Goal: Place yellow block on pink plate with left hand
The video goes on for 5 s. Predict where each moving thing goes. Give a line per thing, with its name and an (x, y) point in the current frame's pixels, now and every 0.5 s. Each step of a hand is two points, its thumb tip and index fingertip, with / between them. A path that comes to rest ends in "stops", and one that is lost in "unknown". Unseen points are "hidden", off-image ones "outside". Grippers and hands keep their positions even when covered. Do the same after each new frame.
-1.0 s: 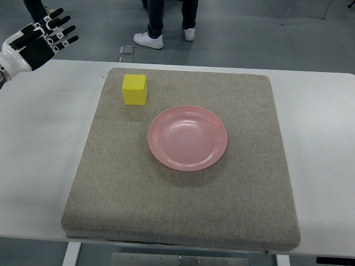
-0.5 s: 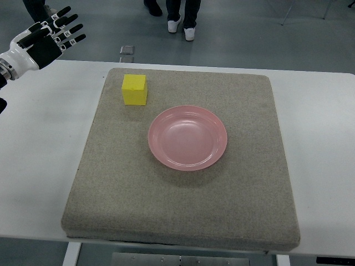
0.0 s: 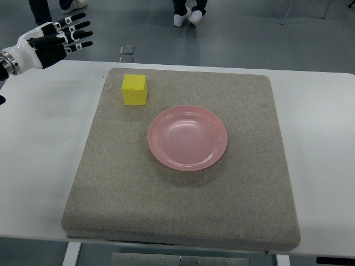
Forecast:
yellow block: (135, 90) (135, 90) (135, 90) (135, 85) (136, 80) (142, 72) (163, 101) (181, 125) (184, 133) stops
white and black robot hand: (63, 40)/(85, 14) (100, 72)/(105, 38) (126, 92)/(135, 56) (132, 93)/(140, 61) (134, 90)/(139, 62) (139, 84)/(147, 56) (157, 113)/(173, 85) (173, 137)/(193, 111) (174, 142)/(202, 118) (179, 114)/(207, 73) (153, 65)/(160, 28)

